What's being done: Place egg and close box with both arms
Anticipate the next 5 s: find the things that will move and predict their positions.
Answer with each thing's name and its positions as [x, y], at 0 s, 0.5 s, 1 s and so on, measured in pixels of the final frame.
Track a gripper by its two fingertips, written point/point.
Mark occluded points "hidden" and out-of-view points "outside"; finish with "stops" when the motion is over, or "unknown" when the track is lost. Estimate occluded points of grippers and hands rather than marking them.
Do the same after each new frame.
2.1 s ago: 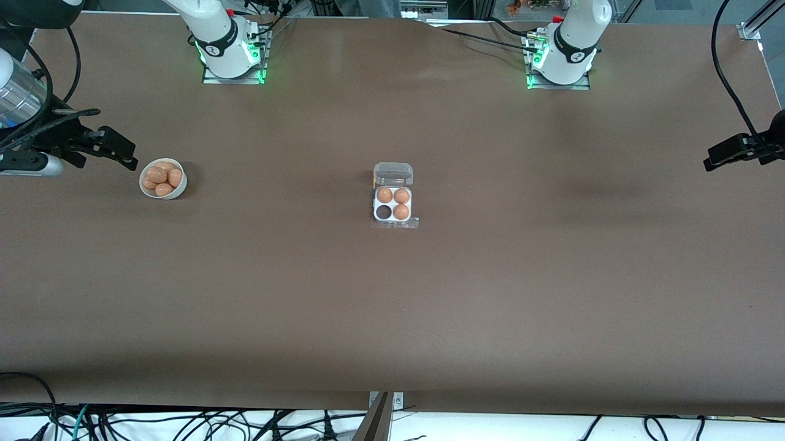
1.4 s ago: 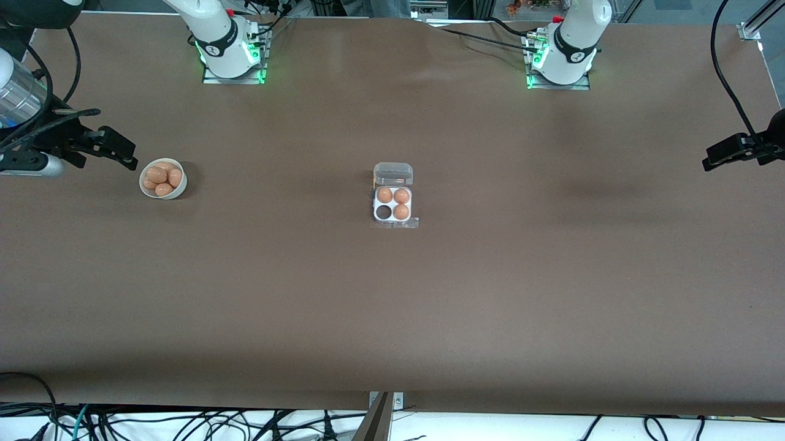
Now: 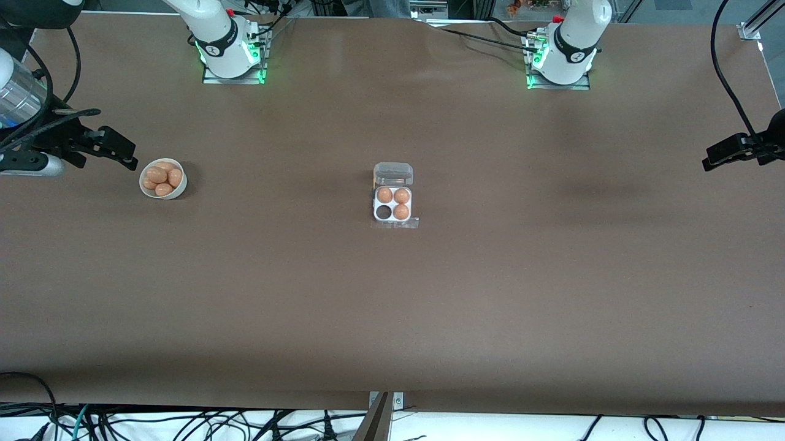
robot's right gripper: [86, 164]/[133, 166] [86, 164]/[133, 166] [86, 164]/[133, 166] [86, 163]/[133, 166] [86, 163]/[133, 165] [86, 163]/[133, 165] [87, 163]/[134, 165] [105, 168]/[149, 170] [113, 170]/[151, 174] [135, 172]/[168, 175] [130, 170]/[162, 171]

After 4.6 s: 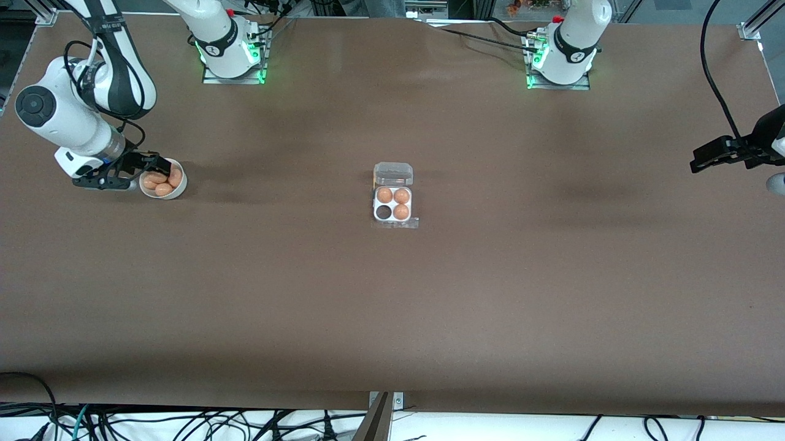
robot's right gripper: [133, 171]/[166, 174] [131, 170]/[163, 171] [136, 173]/[168, 173] [145, 175]/[167, 175] [147, 176]/[167, 176] [149, 176]/[165, 176] [148, 178]/[164, 177] [152, 181]/[169, 181] [194, 194]/[213, 195] [280, 199]/[298, 204] [353, 196]/[368, 203]

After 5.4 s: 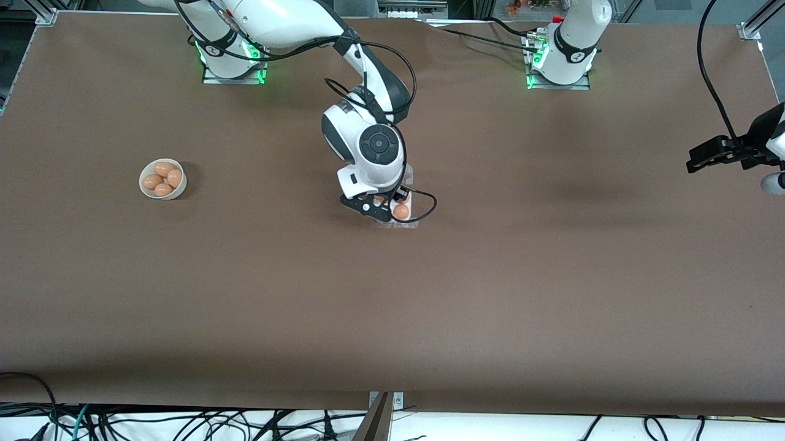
clear plastic egg box lid: [392, 174] [392, 174] [392, 174] [392, 174] [392, 174] [392, 174] [392, 174] [392, 174] [392, 175] [392, 183] [392, 194]
robot's left gripper: [690, 168]/[741, 164] [690, 168]/[741, 164] [688, 168]/[739, 164] [654, 170]/[704, 170] [589, 169]/[637, 170] [515, 156]/[536, 159] [460, 138]/[463, 139] [426, 124]/[430, 124] [404, 135]/[407, 135] [398, 148]/[401, 148] [397, 167]/[400, 167]
robot's right gripper: [372, 191]/[388, 197] [377, 200]/[392, 206] [374, 200]/[394, 209] [365, 209]/[395, 222] [308, 224]/[342, 235] [253, 221]/[291, 230] [186, 210]/[226, 218] [89, 183]/[136, 180] [58, 151]/[107, 149] [58, 166]/[106, 165] [52, 164]/[104, 163]

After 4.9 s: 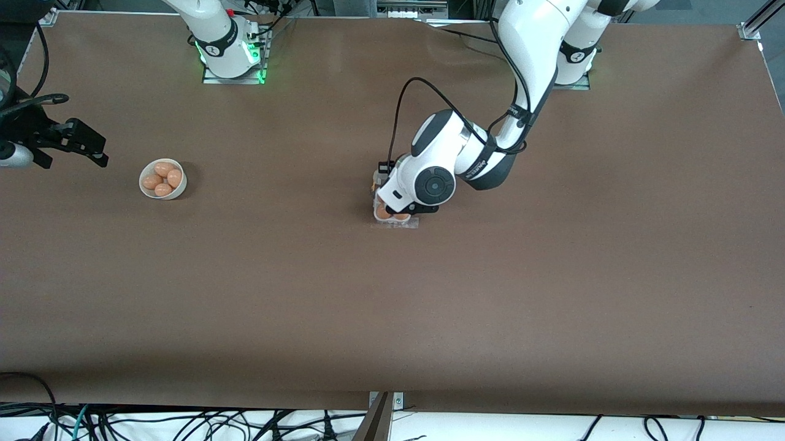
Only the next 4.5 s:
robot's left gripper: [396, 162]/[399, 162] [403, 191]/[407, 190] [472, 221]/[502, 221] [559, 246]/[604, 243] [615, 250]/[664, 243] [693, 216]/[746, 209] [710, 185]/[762, 177] [716, 185]/[767, 175] [693, 171]/[744, 164] [689, 169]/[740, 163]

